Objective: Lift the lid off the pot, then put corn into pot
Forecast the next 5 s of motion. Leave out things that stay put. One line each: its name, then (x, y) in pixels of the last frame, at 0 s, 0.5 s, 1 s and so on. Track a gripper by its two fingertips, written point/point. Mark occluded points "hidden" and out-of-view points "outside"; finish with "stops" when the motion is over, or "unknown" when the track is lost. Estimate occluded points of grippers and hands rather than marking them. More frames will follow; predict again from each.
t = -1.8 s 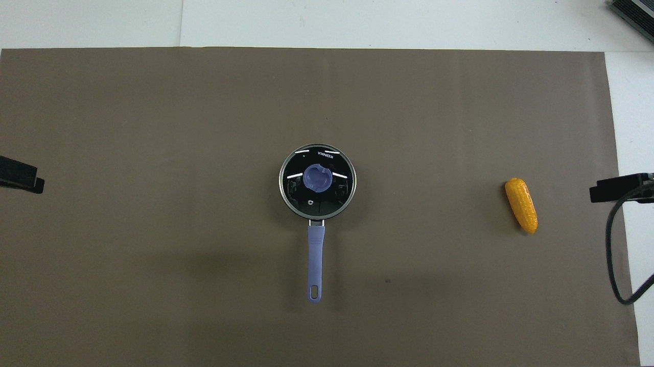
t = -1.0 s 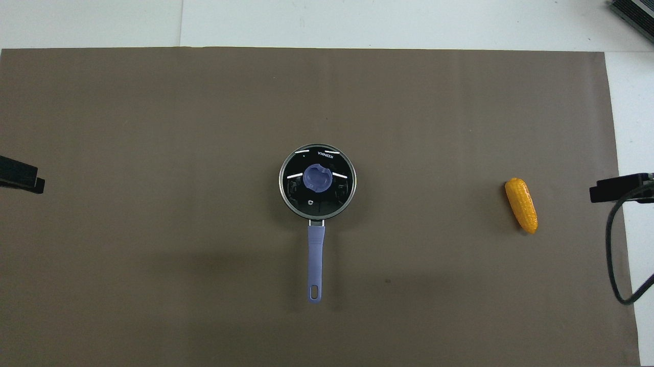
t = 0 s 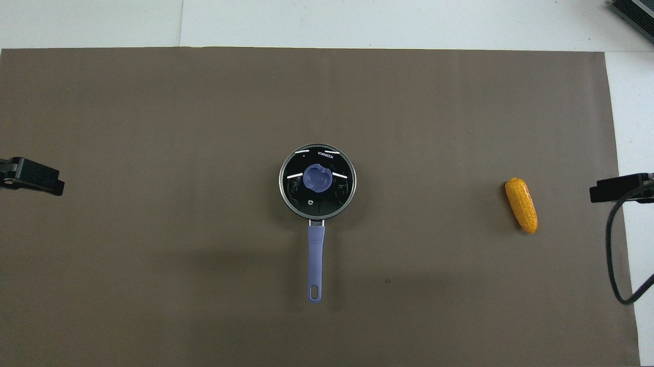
glass lid with blue knob: (318, 181) (318, 181) (318, 181) (318, 181) (318, 181) (318, 181) (318, 181) (318, 181) (318, 181) (317, 179) (296, 166)
robot's left gripper: (93, 192)/(38, 187) (138, 190)/(88, 180) (188, 189)/(141, 178) (249, 184)/(204, 177) (298, 183)/(256, 185) (323, 181)/(282, 189) (341, 177)/(302, 188) (333, 171)/(295, 183) (332, 175)/(306, 184) (332, 172)/(307, 182) (316, 160)/(289, 172)
robot's right gripper: outside/(596, 195) outside/(596, 195) outside/(596, 195) outside/(596, 195) outside/(596, 195) outside/(596, 195) outside/(597, 194) outside/(597, 194) outside/(601, 200) (625, 181)/(569, 184) (578, 181)/(536, 190)

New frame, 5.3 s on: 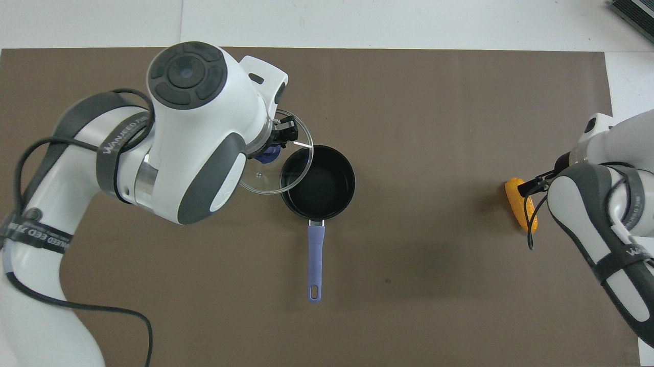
glass lid with blue knob: (272, 152) (236, 140) (202, 134) (145, 161) (119, 191) (103, 197) (108, 188) (115, 185) stops
yellow corn cob: (521, 205) (521, 205) (521, 205) (524, 204) (524, 191) (505, 180) (432, 186) (397, 191) hidden hidden hidden
robot's left gripper: (283, 143)/(254, 153) (238, 130)/(207, 136) (176, 128)/(144, 129) (145, 158)/(113, 158) (129, 189)/(98, 191) (111, 193)/(82, 194) (118, 184)/(92, 184) (128, 183)/(103, 183) (128, 175)/(92, 174) (129, 158)/(91, 157) (114, 150)/(69, 152)
robot's right gripper: (561, 177)/(526, 190) (544, 187)/(513, 201) (539, 190)/(510, 204) (530, 194)/(517, 200) (531, 181)/(517, 185) (516, 169)/(499, 172) (436, 183)/(418, 183) (376, 185)/(358, 185) (332, 180)/(316, 180) stops

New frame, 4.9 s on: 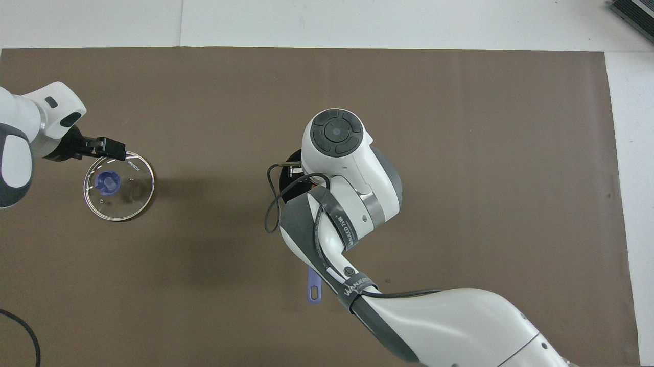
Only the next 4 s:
robot's left gripper: (114, 150)/(70, 151) (104, 155)/(55, 158) (78, 163)/(24, 167) (62, 166)/(8, 169) (50, 174)/outside (47, 172)/outside (45, 172)/outside (53, 172)/outside (57, 178)/outside
robot's right gripper: (328, 182)/(313, 182) (330, 179)/(316, 179) (329, 181)/(309, 182) (350, 174)/(312, 175) (452, 159)/(404, 159) (581, 172)/(524, 168) (634, 186)/(574, 180) (639, 182)/(577, 177) (649, 181)/(586, 178)

